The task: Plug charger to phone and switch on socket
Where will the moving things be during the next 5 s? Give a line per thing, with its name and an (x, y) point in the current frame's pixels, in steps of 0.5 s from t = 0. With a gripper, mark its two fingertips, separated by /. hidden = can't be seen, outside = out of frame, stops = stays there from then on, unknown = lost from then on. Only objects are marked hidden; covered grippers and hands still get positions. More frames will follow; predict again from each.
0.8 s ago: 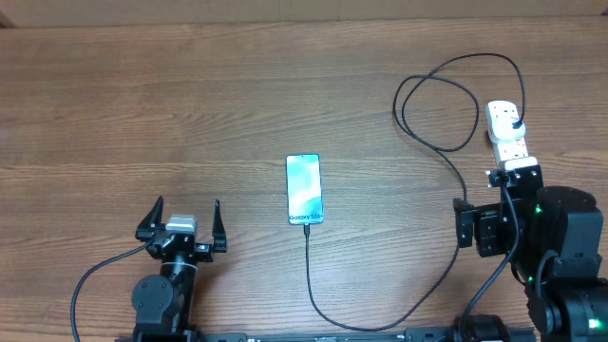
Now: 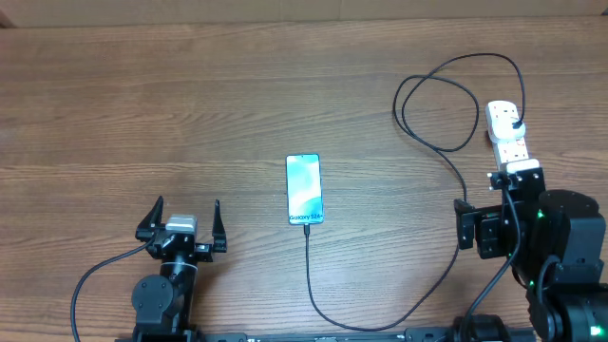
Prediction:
robot's right gripper: (458, 204)/(518, 194) (440, 176)/(498, 163) (439, 146)/(502, 132) (418, 181)/(473, 165) (411, 203)/(461, 186) (413, 202)/(463, 186) (425, 195)/(476, 188) stops

